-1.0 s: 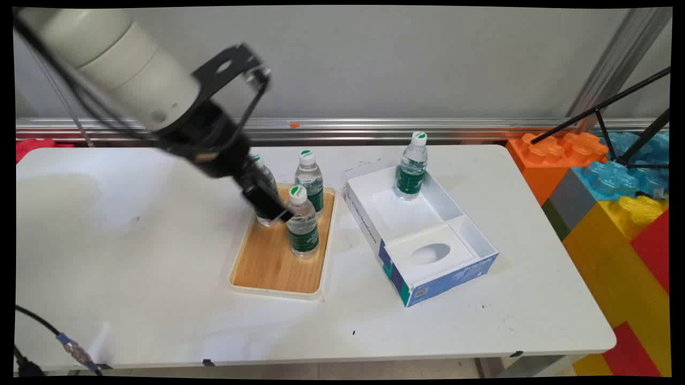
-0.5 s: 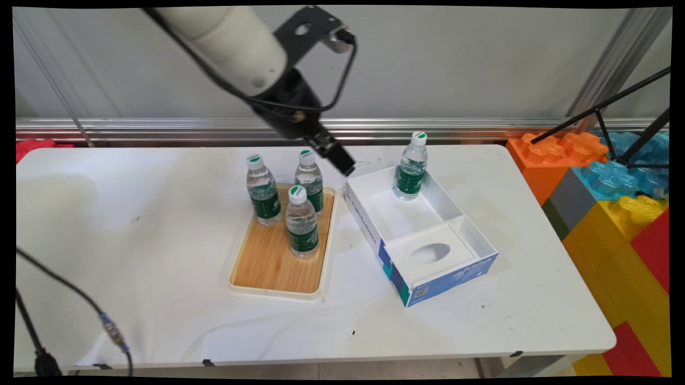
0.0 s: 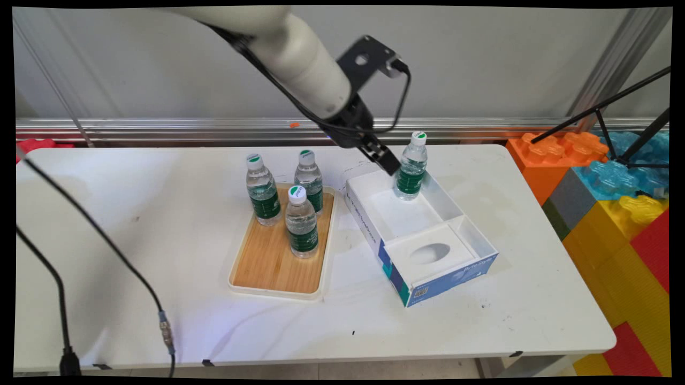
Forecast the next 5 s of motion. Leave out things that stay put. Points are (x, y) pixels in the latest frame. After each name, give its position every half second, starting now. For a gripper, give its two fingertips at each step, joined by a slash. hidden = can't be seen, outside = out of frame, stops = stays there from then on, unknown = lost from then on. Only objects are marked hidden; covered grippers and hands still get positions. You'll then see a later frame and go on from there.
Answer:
water bottle with green label: (411, 168) (411, 168) (411, 168) (411, 167) (411, 163) (414, 152) (418, 132) (396, 110) (320, 118) (224, 176) (226, 195)
gripper: (394, 172)/(386, 156) (413, 177)/(406, 158) (426, 177)/(417, 157) (427, 172)/(421, 156) (426, 165)/(422, 153) (430, 152)/(425, 140) (436, 128)/(430, 116) (415, 104)/(413, 90) (334, 118)/(335, 98) (232, 180)/(239, 153) (231, 200)/(238, 173)

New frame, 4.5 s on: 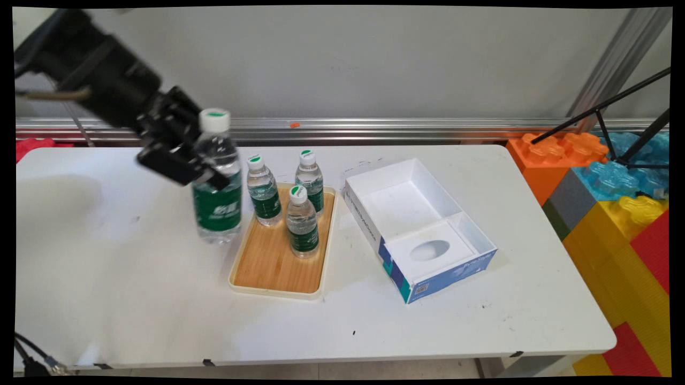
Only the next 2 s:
water bottle with green label: (217, 180) (227, 196) (236, 213) (245, 230) (248, 242)
gripper: (225, 184)/(232, 156) (231, 201)/(238, 174) (238, 218)/(244, 193) (244, 235)/(250, 210) (247, 247)/(253, 222)

